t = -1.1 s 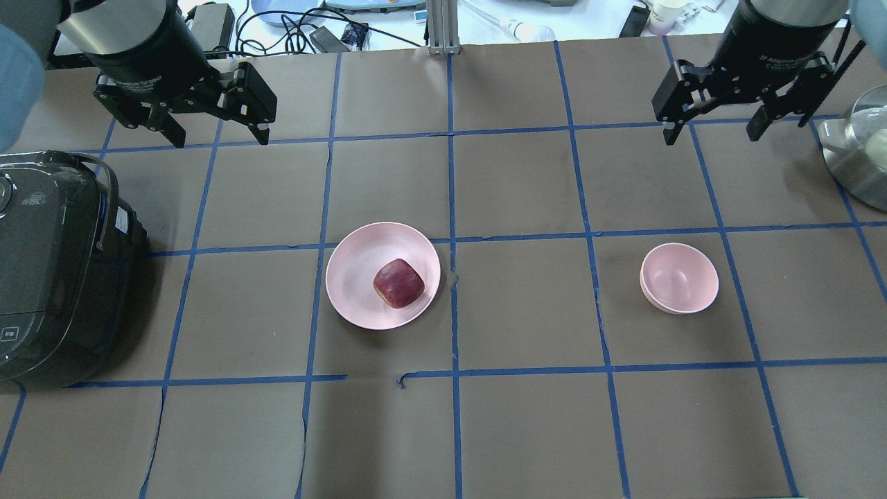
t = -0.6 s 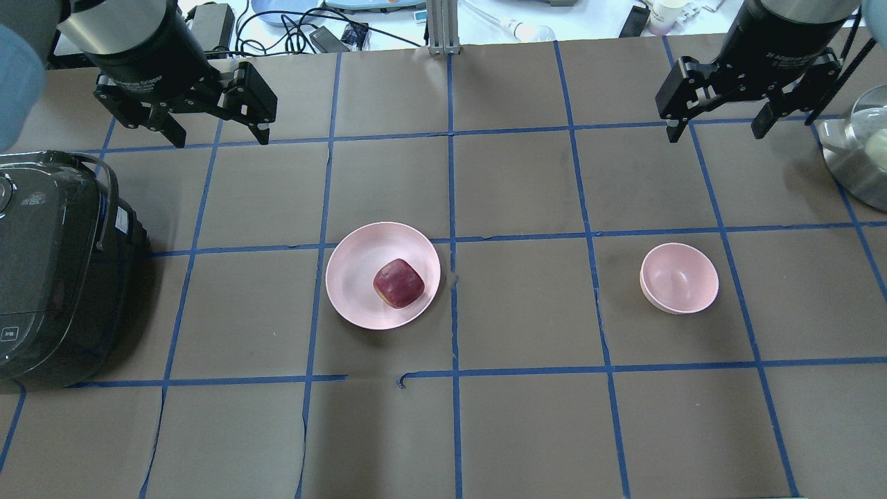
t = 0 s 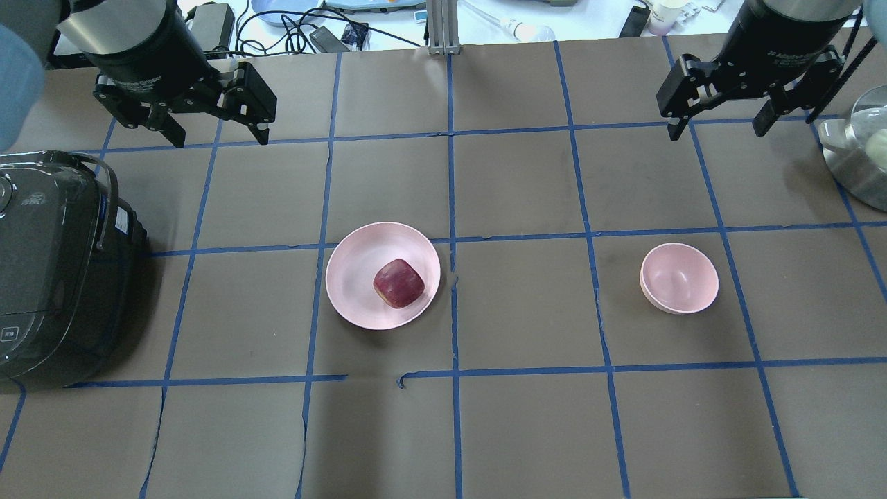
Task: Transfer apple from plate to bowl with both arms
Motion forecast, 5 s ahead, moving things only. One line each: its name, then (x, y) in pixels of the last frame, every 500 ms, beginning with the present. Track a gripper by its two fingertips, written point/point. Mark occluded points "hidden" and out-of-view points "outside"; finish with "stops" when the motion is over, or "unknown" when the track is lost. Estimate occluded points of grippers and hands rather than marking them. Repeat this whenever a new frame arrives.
red apple: (398, 283) (398, 283) (398, 283) (398, 283) (398, 283) (398, 283) (398, 283) (398, 283) (398, 283) (399, 283) (400, 263)
robot's left gripper: (186, 142)/(263, 138) (184, 141)/(261, 138) (182, 139)/(258, 135) (180, 135)/(257, 131) (227, 155)/(298, 145) (326, 216)/(383, 190) (368, 285)/(412, 249) (380, 304)/(416, 265) (384, 300)/(420, 263) (381, 298)/(412, 269) (382, 282)/(412, 259)
robot's right gripper: (675, 136)/(753, 132) (675, 135)/(753, 132) (676, 135)/(754, 132) (676, 136)/(754, 132) (676, 137)/(755, 133) (677, 141)/(755, 137) (680, 148)/(755, 144) (713, 197)/(780, 200) (701, 261)/(758, 264) (688, 284)/(740, 288) (704, 292)/(715, 293)

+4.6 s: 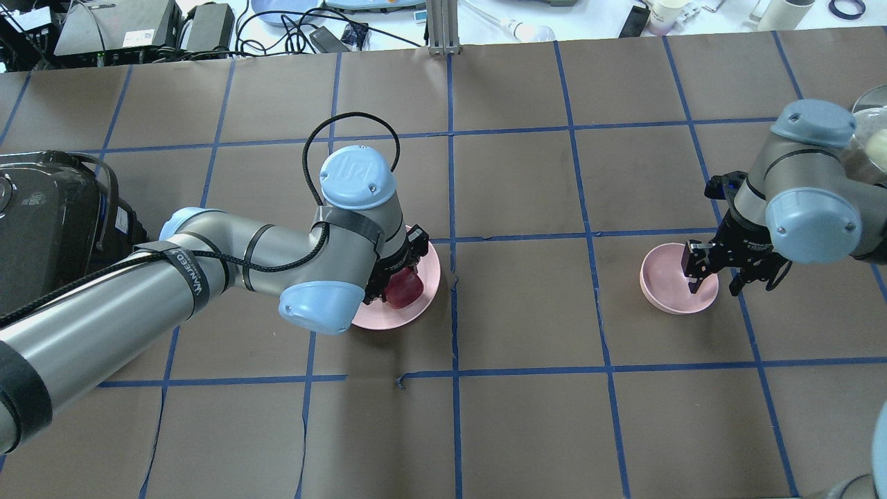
red apple: (399, 283) (401, 258) (401, 232) (404, 212) (411, 204) (453, 221) (504, 241) (537, 264) (539, 284) (535, 285) (532, 282)
small pink bowl: (679, 279) (670, 269) (646, 256) (585, 256) (536, 275) stops
robot's left gripper: (383, 296)/(411, 271) (382, 273)/(414, 253) (382, 233)/(421, 227) (384, 204)/(424, 206) (392, 199)/(432, 202) (413, 209)/(454, 205) (482, 244)/(521, 229) (517, 270)/(553, 253) (518, 292)/(553, 276) (511, 289)/(559, 268) (495, 241)/(548, 218)
robot's right gripper: (689, 287)/(736, 290) (706, 290)/(711, 290) (678, 265)/(682, 266) (607, 266)/(609, 267) (563, 287)/(566, 288) (555, 279)/(573, 283) (598, 230)/(652, 234) (659, 210)/(718, 218) (665, 207)/(725, 215) (668, 201)/(730, 209) (681, 174)/(747, 182)

